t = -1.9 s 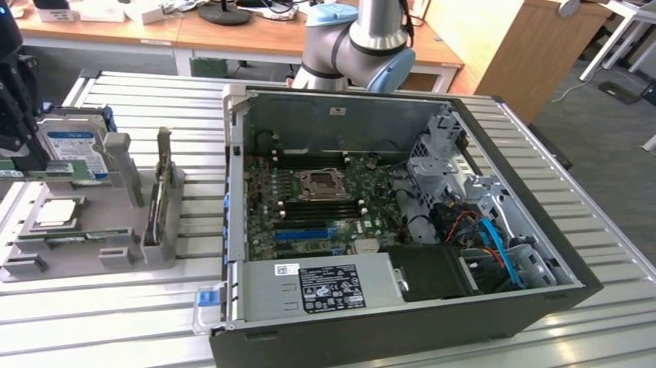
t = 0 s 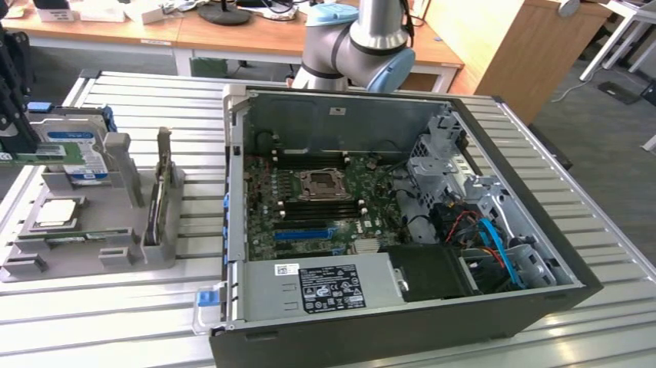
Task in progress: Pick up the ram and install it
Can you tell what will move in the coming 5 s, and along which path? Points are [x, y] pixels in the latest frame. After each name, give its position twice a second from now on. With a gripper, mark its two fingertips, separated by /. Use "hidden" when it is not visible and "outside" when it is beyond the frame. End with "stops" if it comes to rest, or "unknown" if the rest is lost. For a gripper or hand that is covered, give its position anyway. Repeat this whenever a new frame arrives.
green RAM stick: [25, 154] [31, 154] [36, 154] [42, 154] [50, 154] [63, 154] [77, 154] [91, 154] [105, 154] [119, 154] [133, 154]
black robot gripper: [22, 153]/[25, 149] [34, 153]/[36, 149] [46, 153]/[48, 149] [58, 153]/[60, 149] [71, 153]/[73, 149] [86, 153]/[88, 149] [101, 153]/[103, 149] [115, 153]/[117, 149] [129, 154]/[131, 150] [143, 154]/[144, 150] [156, 154]/[157, 150]

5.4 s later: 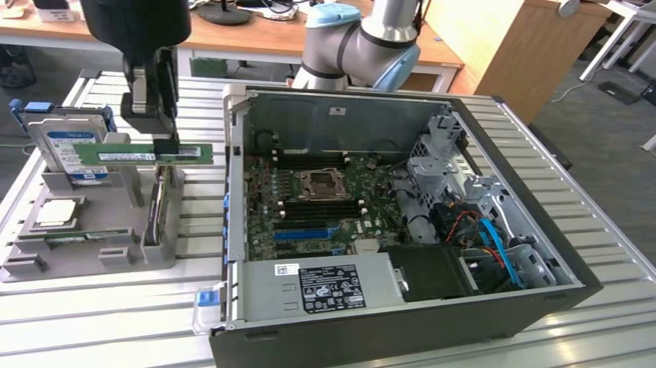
green RAM stick: [145, 154] [158, 155] [171, 155] [185, 155] [198, 155] [212, 155] [225, 155] [239, 155] [253, 155] [265, 155] [277, 155]
black robot gripper: [167, 154]/[168, 150] [180, 154]/[181, 150] [193, 154]/[194, 150] [207, 154]/[207, 150] [220, 154]/[220, 150] [234, 154]/[234, 150] [248, 154]/[248, 150] [262, 154]/[262, 150] [274, 154]/[274, 150] [287, 154]/[287, 150] [299, 155]/[299, 151]

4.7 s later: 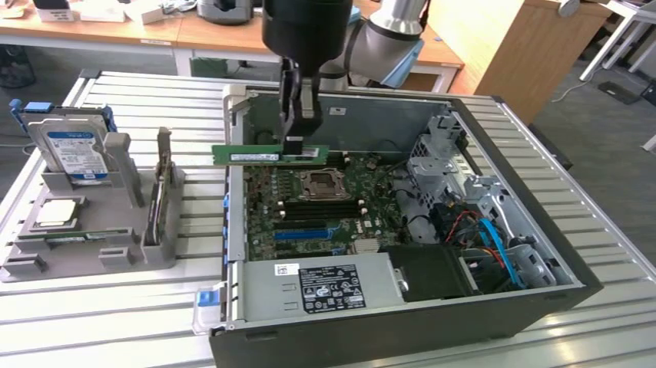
green RAM stick: [271, 155] [282, 155] [293, 155] [305, 155] [317, 155] [329, 155] [338, 156] [342, 156] [342, 155] [341, 151] [340, 146]
black robot gripper: [292, 154]/[292, 150] [304, 155]/[304, 151] [316, 155]/[316, 151] [327, 155]/[327, 151] [339, 155]/[339, 151] [351, 155]/[351, 151] [360, 155]/[360, 151] [365, 155]/[365, 151] [365, 155]/[365, 151] [363, 150]/[363, 146] [361, 145]/[361, 141]

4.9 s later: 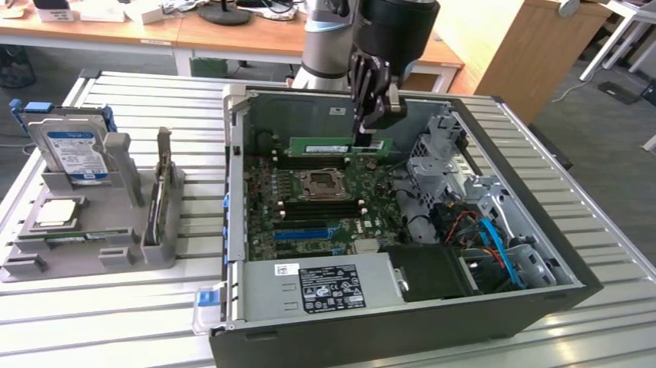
green RAM stick: [340, 147] [338, 142] [336, 137] [335, 133] [335, 132] [335, 132] [334, 134] [334, 137] [333, 139] [332, 142] [332, 145]
black robot gripper: [362, 146]/[362, 142] [360, 141]/[360, 137] [358, 136]/[358, 132] [356, 132]/[356, 128] [355, 131]/[355, 127] [355, 131]/[355, 127] [355, 133]/[355, 129] [354, 136]/[354, 131] [353, 138]/[353, 134] [353, 141]/[353, 137] [352, 144]/[352, 140]

